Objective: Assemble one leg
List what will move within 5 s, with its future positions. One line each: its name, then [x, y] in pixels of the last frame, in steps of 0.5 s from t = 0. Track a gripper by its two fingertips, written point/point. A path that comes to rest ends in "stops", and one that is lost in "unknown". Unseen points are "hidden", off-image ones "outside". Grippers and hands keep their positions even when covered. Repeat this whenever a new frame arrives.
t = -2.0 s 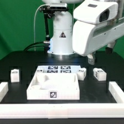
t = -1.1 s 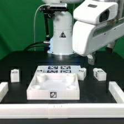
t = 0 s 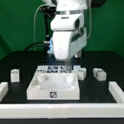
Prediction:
white square tabletop: [54, 86] [54, 86] [54, 86] [54, 86] [54, 86] [54, 86] [53, 88] [58, 89] [78, 91] [89, 93] [89, 93]
gripper: [70, 70]/[77, 63] [64, 75]/[66, 69] [58, 78]/[60, 72] [58, 79]/[58, 73] [59, 83]/[59, 77] [59, 82]/[59, 78] [58, 80]/[58, 79] [62, 80]/[62, 80] [79, 83]/[79, 82] [88, 85]/[87, 84] [88, 88]/[86, 82]

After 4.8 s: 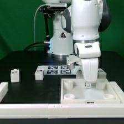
white table leg with tags: [100, 74] [100, 74] [100, 74] [100, 74] [100, 74] [100, 74] [100, 74] [100, 74] [100, 74] [100, 74] [100, 69]
gripper: [88, 86]/[87, 83] [88, 88]/[86, 81] [88, 88]/[86, 81] [89, 74]/[90, 69] [85, 74]/[93, 69] [88, 72]/[103, 69] [93, 72]/[109, 69] [94, 71]/[110, 69] [93, 71]/[109, 68] [93, 75]/[109, 73] [97, 74]/[104, 73]

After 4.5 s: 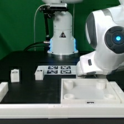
white table leg with tags: [100, 74] [100, 69] [100, 65] [100, 60] [102, 59] [102, 52] [103, 55] [104, 57] [111, 66] [109, 71] [110, 76]
gripper: [93, 75]/[109, 73] [97, 74]/[104, 73] [97, 74]/[104, 73] [96, 60]/[103, 59] [98, 59]/[105, 58] [98, 52]/[106, 51] [97, 54]/[105, 53] [97, 55]/[105, 54] [106, 67]/[115, 65] [105, 70]/[115, 68] [105, 78]/[115, 76]

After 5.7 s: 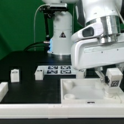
white table leg with tags: [113, 82] [111, 84] [110, 85] [110, 85] [109, 85] [109, 86] [109, 86] [109, 86] [109, 85] stops
gripper: [107, 82]/[116, 80] [107, 85]/[117, 83] [101, 85]/[118, 83] [99, 85]/[120, 83] [99, 85]/[120, 83] [99, 80]/[121, 76] [97, 82]/[120, 77] [99, 83]/[117, 78] [103, 81]/[113, 79] [104, 80]/[115, 80] [106, 78]/[113, 82]

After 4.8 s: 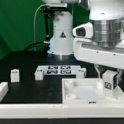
white table leg with tags: [110, 85] [110, 85] [111, 85] [111, 85] [110, 85] [109, 85] [111, 85] [112, 85] stops
gripper: [105, 78]/[114, 81] [105, 77]/[114, 83] [100, 78]/[122, 83] [97, 83]/[121, 80] [98, 84]/[118, 79] [103, 83]/[114, 81] [105, 81]/[116, 83] [109, 80]/[116, 84] [109, 79]/[120, 85] [103, 80]/outside [102, 83]/outside

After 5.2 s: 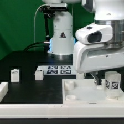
gripper: [101, 84]/[123, 80] [107, 83]/[117, 81] [107, 82]/[118, 83] [108, 81]/[116, 85] [106, 80]/[119, 87] [104, 81]/outside [100, 84]/outside [106, 84]/[118, 83] [106, 84]/[117, 84] [109, 83]/[118, 86] [106, 82]/[121, 87]

